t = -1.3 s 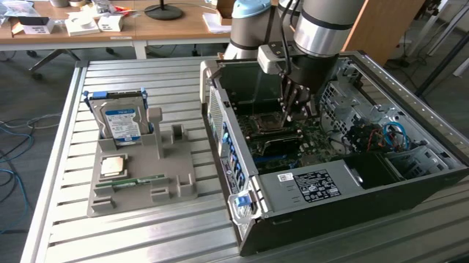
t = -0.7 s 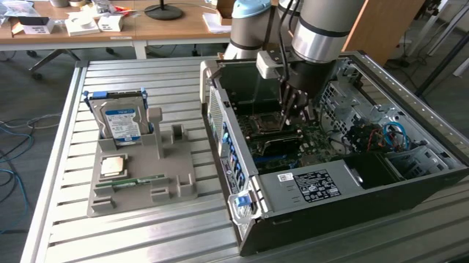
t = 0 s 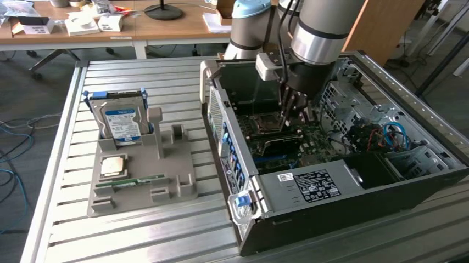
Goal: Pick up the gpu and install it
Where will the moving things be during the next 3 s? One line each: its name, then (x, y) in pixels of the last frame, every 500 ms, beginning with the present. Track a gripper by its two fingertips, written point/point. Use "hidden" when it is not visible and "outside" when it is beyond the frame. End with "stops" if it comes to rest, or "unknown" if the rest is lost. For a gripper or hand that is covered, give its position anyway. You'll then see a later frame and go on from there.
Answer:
gripper: (284, 129)/(284, 129) (280, 129)/(280, 130) (278, 131)/(278, 131) (277, 133)/(277, 133) stops

